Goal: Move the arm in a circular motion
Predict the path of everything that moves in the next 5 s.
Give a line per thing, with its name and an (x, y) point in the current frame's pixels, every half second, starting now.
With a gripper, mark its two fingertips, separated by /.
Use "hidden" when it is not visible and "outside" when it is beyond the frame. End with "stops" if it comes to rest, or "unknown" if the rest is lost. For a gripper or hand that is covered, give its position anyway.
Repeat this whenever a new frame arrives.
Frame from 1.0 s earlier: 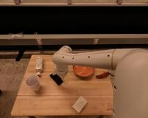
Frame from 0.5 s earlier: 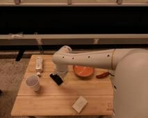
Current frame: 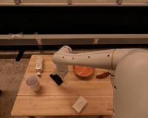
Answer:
robot's right gripper: (65, 84)/(52, 76) (65, 84)/(52, 76) (65, 84)/(53, 76) (70, 85)/(58, 76) (85, 78)/(74, 68) (87, 67)/(76, 59) (75, 63)/(64, 57) (60, 65)/(48, 61) (49, 72)/(35, 71) (47, 81)/(30, 80) (56, 89)/(39, 85)

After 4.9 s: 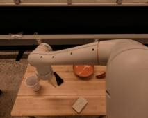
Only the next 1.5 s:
robot's right gripper: (54, 87)/(37, 84) (68, 94)/(52, 86) (85, 88)/(72, 77) (90, 75)/(78, 65)

